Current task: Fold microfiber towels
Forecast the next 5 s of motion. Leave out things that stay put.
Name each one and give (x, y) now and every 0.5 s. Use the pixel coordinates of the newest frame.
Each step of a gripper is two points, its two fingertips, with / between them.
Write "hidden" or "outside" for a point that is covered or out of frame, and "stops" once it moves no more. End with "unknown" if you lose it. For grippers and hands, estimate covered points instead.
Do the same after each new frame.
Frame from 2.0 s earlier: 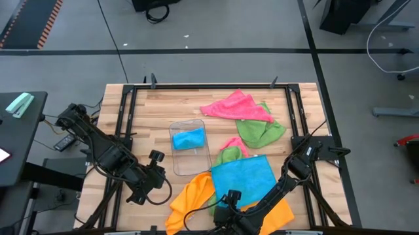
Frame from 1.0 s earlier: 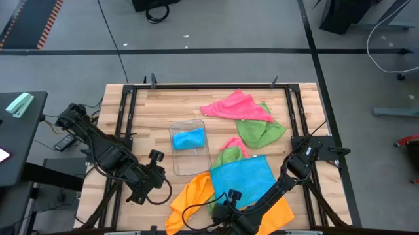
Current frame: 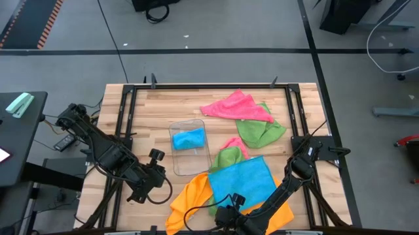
blue microfiber towel: (242, 184) (240, 186) (238, 190) (236, 191) (236, 191) (236, 191) (235, 191) (229, 192) stops
robot's left gripper: (163, 180)/(163, 181) (164, 180)/(163, 181) (175, 185)/(173, 189) (198, 188)/(195, 199) (211, 187)/(208, 199) (212, 181)/(210, 189) (210, 189)/(210, 190) (204, 194)/(204, 195) (205, 192)/(205, 194) (206, 192)/(202, 201) (203, 192)/(200, 202)
robot's right gripper: (220, 211)/(221, 209) (220, 215)/(221, 213) (218, 211)/(219, 209) (217, 209)/(218, 207) (216, 210)/(218, 208) (216, 211)/(217, 209) (216, 211)/(218, 209) (227, 207)/(228, 204) (228, 200)/(229, 198) (226, 196)/(227, 194) (231, 197)/(233, 195)

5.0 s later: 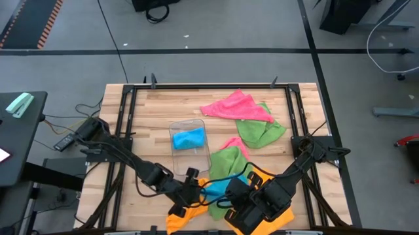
blue microfiber towel: (226, 190) (225, 190) (225, 190) (223, 192) (225, 191) (232, 183) (236, 172) (237, 162) (236, 164) (231, 182) (226, 200)
robot's left gripper: (203, 192)/(200, 202) (205, 187)/(203, 196) (201, 191)/(200, 194) (200, 193)/(199, 193) (199, 189)/(199, 190) (207, 172)/(207, 173) (221, 148)/(221, 149) (226, 132)/(226, 132) (220, 164)/(220, 165) (210, 200)/(209, 201) (206, 213)/(206, 215)
robot's right gripper: (231, 197)/(233, 195) (232, 197)/(233, 195) (231, 196)/(232, 194) (231, 195)/(232, 194) (239, 188)/(240, 186) (245, 177)/(246, 175) (262, 158)/(262, 156) (268, 140)/(268, 138) (260, 176)/(260, 174) (254, 211)/(254, 209) (250, 217)/(250, 215)

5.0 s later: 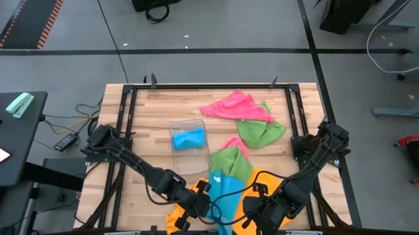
robot's left gripper: (206, 213)/(206, 215) (210, 206)/(210, 207) (212, 193)/(212, 195) (211, 193)/(211, 195) (211, 191)/(211, 192) (204, 194)/(204, 196) (200, 203)/(200, 204) (199, 207)/(199, 207) (195, 215)/(195, 216) (193, 226)/(191, 226) (191, 226)/(189, 227)
robot's right gripper: (250, 217)/(250, 215) (235, 216)/(236, 210) (229, 218)/(234, 206) (238, 208)/(244, 196) (235, 215)/(241, 205) (233, 211)/(238, 203) (234, 200)/(238, 193) (228, 198)/(231, 190) (227, 219)/(227, 209) (232, 216)/(234, 206) (226, 207)/(228, 197)

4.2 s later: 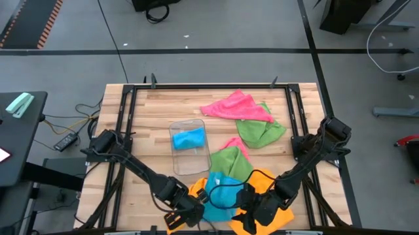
robot's left gripper: (195, 217)/(193, 218) (191, 227)/(189, 228) (190, 227)/(188, 228) (186, 232)/(184, 232) (188, 229)/(187, 230) (188, 229)/(187, 230) (188, 229)/(187, 229) (189, 227)/(188, 228) (191, 209)/(190, 209) (198, 189)/(197, 189) (203, 180)/(203, 181)
robot's right gripper: (232, 218)/(233, 207) (231, 216)/(232, 206) (221, 201)/(223, 192) (213, 186)/(216, 178) (210, 190)/(212, 182) (215, 209)/(217, 200) (213, 213)/(215, 203) (213, 210)/(213, 209) (224, 205)/(224, 204) (232, 196)/(232, 196) (238, 190)/(238, 190)

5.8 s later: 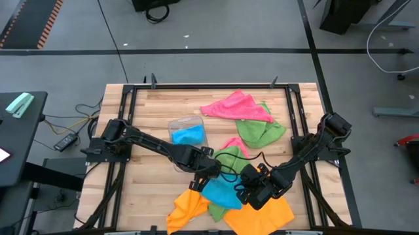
robot's left gripper: (209, 172)/(208, 173) (206, 169)/(206, 171) (201, 167)/(200, 176) (202, 187)/(201, 194) (208, 200)/(207, 210) (203, 213)/(202, 223) (222, 215)/(222, 225) (235, 207)/(238, 216) (232, 198)/(234, 211) (239, 201)/(236, 215) (234, 198)/(231, 210)
robot's right gripper: (241, 182)/(242, 181) (246, 185)/(249, 181) (249, 191)/(254, 184) (245, 203)/(247, 195) (240, 209)/(243, 202) (249, 209)/(251, 204) (263, 194)/(263, 188) (271, 181)/(270, 176) (267, 183)/(266, 178) (265, 179)/(265, 174) (264, 178)/(264, 173)

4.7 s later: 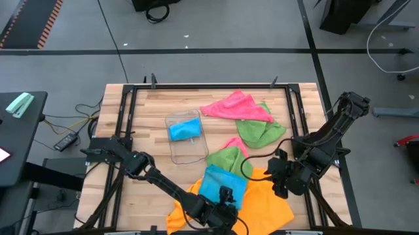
blue microfiber towel: (223, 188) (223, 187) (223, 187) (226, 188) (228, 190) (231, 191) (235, 193) (240, 193) (247, 193) (263, 195) (277, 196)
robot's left gripper: (236, 200)/(234, 213) (232, 196)/(228, 208) (231, 195)/(228, 203) (236, 199)/(237, 202) (241, 200)/(241, 202) (244, 202)/(244, 203) (248, 195)/(249, 196) (250, 193)/(251, 195) (248, 194)/(250, 199) (243, 188)/(250, 202) (240, 188)/(243, 199)
robot's right gripper: (264, 178)/(264, 173) (264, 178)/(264, 173) (264, 178)/(264, 173) (263, 181)/(263, 176) (261, 195)/(258, 184) (254, 205)/(250, 188) (252, 204)/(249, 187) (253, 198)/(251, 189) (257, 191)/(257, 191) (262, 188)/(262, 187) (287, 194)/(287, 194)

